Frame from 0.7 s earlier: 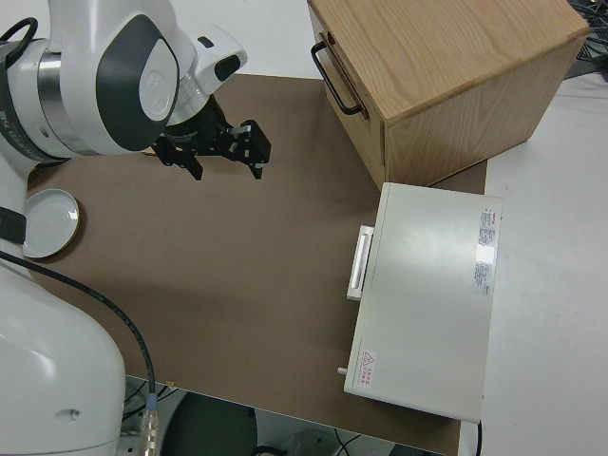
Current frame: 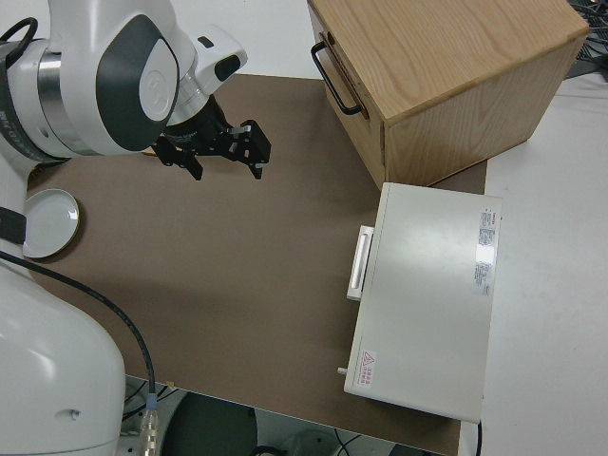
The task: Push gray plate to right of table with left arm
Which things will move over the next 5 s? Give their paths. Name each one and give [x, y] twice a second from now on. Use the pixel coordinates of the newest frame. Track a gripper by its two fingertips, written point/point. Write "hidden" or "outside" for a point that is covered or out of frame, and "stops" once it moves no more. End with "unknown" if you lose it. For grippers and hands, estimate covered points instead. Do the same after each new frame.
gray plate: [47, 223] [47, 223] [47, 223] [47, 223] [47, 223] [47, 223] [47, 223] [47, 223] [48, 223] [56, 224] [80, 228]
left gripper: outside outside outside outside outside outside outside [19, 226]/[16, 229] [20, 226]/[17, 229] [29, 228]/[26, 231] [53, 232]/[50, 235]

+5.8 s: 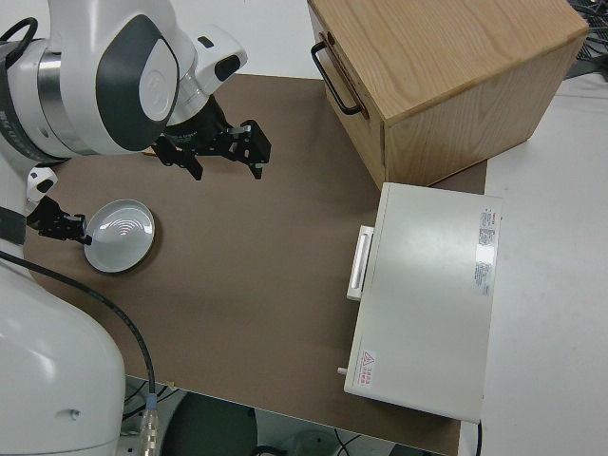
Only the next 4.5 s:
gray plate: [119, 236] [148, 248] [175, 260] [182, 262] [190, 264] [195, 265] stops
left gripper: [91, 239]/[88, 243] [119, 253]/[116, 257] [145, 265]/[141, 270] [155, 265]/[140, 272] [164, 264]/[140, 273] [157, 257]/[124, 266] [120, 237]/[85, 242] outside outside outside

